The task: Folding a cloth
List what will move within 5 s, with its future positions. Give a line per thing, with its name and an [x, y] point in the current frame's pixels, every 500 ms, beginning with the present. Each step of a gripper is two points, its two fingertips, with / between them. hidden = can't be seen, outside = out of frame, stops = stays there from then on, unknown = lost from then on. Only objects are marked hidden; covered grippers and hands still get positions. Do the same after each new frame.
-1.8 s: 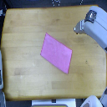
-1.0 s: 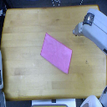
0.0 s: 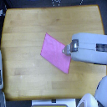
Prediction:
pink cloth: [57, 53] [57, 53] [57, 53] [57, 53] [58, 53] [58, 54] [59, 54] [59, 54] [57, 52] [55, 48] [49, 47]
grey robot gripper: [65, 54]/[76, 55] [65, 57]/[76, 57] [65, 59]/[76, 59] [67, 59]/[76, 59] [68, 59]/[75, 59] [69, 59]/[75, 59] [70, 59]/[74, 59] [71, 59]/[73, 59] [69, 54]/[71, 54] [64, 45]/[65, 46] [51, 42]/[53, 42]

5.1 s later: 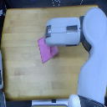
pink cloth: [48, 46] [44, 46] [42, 46] [42, 46] [42, 46] [41, 46] stops
grey robot gripper: [48, 41]/[50, 41] [40, 44]/[42, 44] [34, 46]/[35, 46] [35, 47]/[36, 47] [35, 47]/[38, 47] [34, 45]/[40, 45] [33, 42]/[42, 42] [33, 37]/[44, 38] [37, 32]/[47, 33] [43, 23]/[54, 24] [53, 19]/[64, 21]

